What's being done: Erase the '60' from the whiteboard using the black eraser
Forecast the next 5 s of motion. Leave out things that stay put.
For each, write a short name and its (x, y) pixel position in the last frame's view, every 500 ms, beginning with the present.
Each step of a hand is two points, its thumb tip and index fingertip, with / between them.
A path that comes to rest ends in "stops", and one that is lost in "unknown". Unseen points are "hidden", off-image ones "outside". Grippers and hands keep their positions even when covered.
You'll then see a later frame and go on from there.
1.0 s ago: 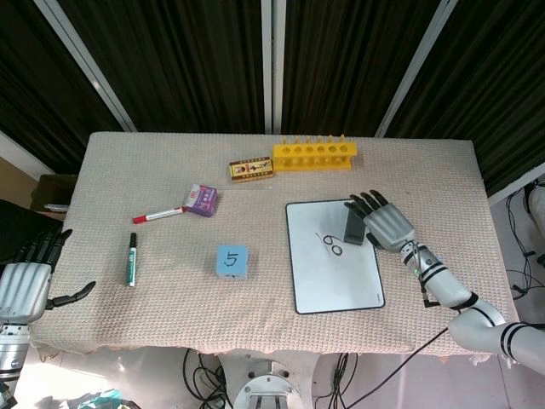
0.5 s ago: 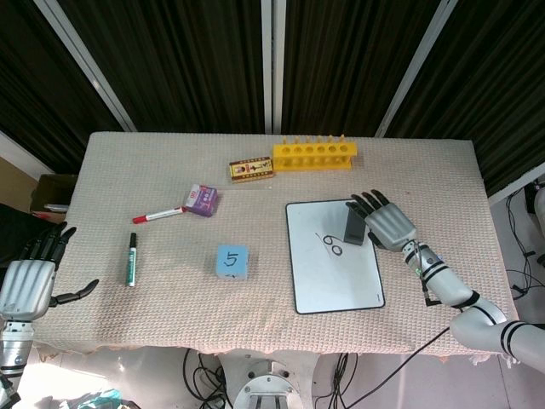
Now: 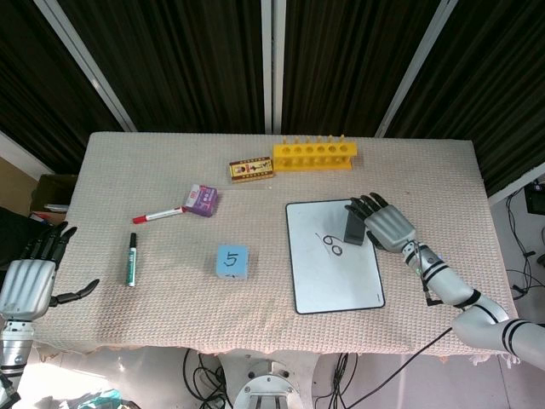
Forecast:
black eraser: (356, 225) (356, 225) (358, 225) (364, 227) (364, 226) (364, 226) (364, 226) (365, 226) (365, 222) (355, 232) (342, 257)
right robot hand: (367, 232)/(345, 206) (364, 233)/(337, 205) (367, 231)/(343, 204) (378, 233)/(356, 204) (377, 231)/(358, 202) (371, 248)/(349, 204) (368, 239)/(351, 204) (367, 237)/(355, 210) (366, 233)/(357, 208) (358, 242)/(346, 218) (347, 266)/(330, 244)

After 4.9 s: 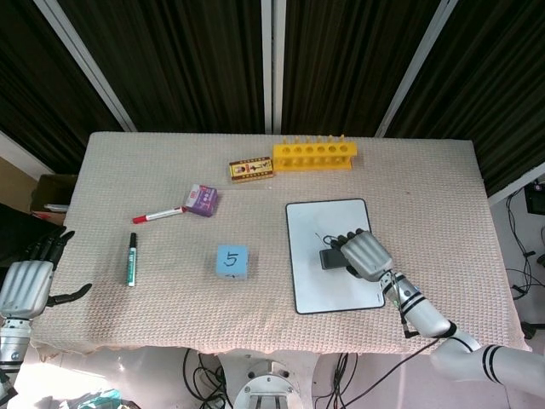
black eraser: (342, 257) (339, 255) (333, 244) (319, 231) (306, 222) (311, 221) (318, 234) (325, 255) (355, 246) (393, 228) (399, 227)
left robot hand: (91, 285)/(74, 232) (88, 285)/(70, 232) (79, 285)/(60, 233) (71, 283)/(51, 231) (67, 283)/(47, 231) (66, 285)/(46, 233) (71, 285)/(51, 233) (78, 287)/(59, 235) (81, 289)/(63, 236) (86, 288)/(69, 234) (85, 288)/(69, 233)
right robot hand: (347, 267)/(331, 245) (344, 264)/(327, 243) (337, 254)/(322, 233) (323, 241)/(307, 219) (309, 232)/(295, 210) (314, 231)/(300, 208) (323, 243)/(307, 221) (331, 264)/(313, 243) (361, 256)/(345, 233) (396, 239)/(384, 215) (403, 243)/(386, 204)

